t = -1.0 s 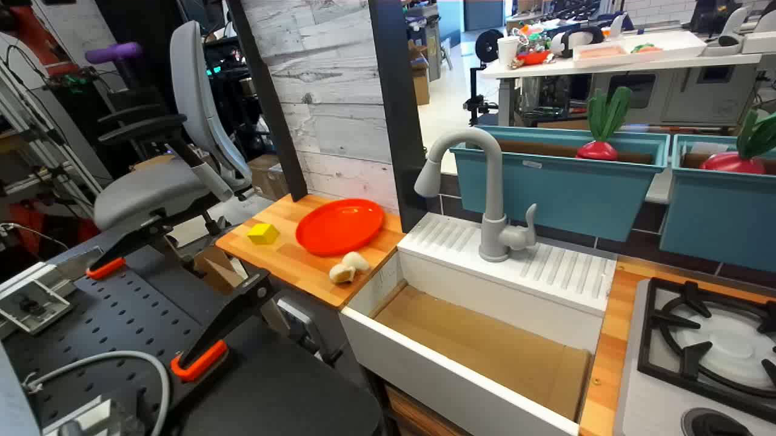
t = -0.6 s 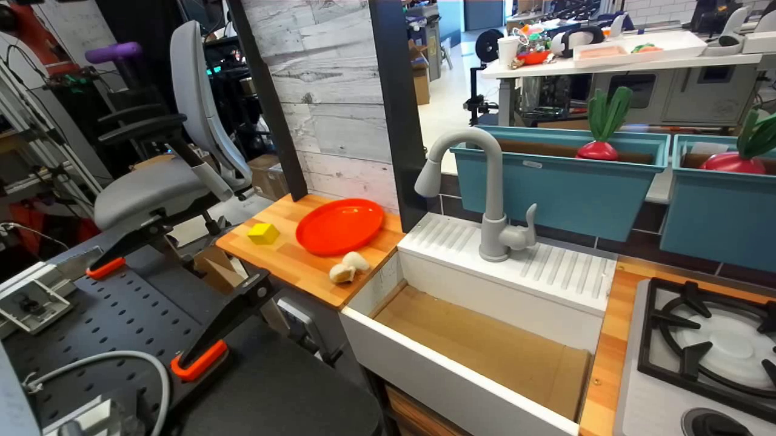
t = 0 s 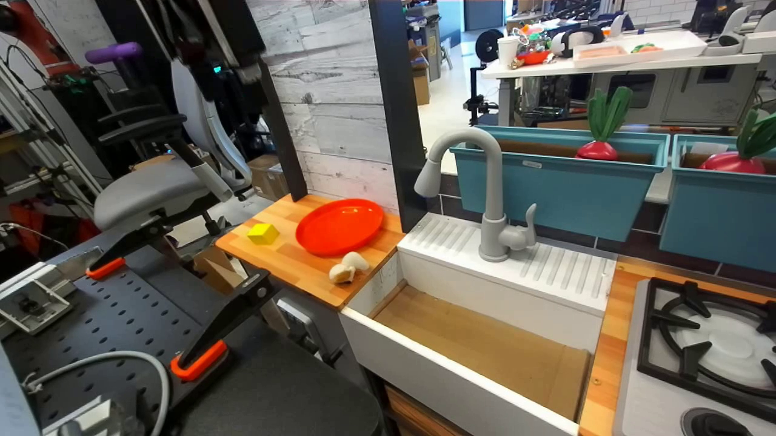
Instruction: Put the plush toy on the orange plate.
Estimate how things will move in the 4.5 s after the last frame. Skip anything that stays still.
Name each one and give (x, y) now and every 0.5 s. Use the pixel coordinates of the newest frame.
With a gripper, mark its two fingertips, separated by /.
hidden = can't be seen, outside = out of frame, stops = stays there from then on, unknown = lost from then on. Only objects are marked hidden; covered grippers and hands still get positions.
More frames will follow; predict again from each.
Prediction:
beige plush toy: (349, 268) (349, 268) (349, 268) (349, 268) (351, 268) (361, 262) (367, 243) (357, 226) (336, 216) (334, 217)
gripper: (258, 106)/(218, 99) (329, 221)/(290, 201) (356, 277)/(319, 254) (364, 298)/(329, 276) (361, 288)/(331, 271) (355, 283)/(344, 276) (360, 266)/(358, 264) (348, 232)/(345, 230) (325, 226)/(323, 225) (323, 233)/(321, 232)

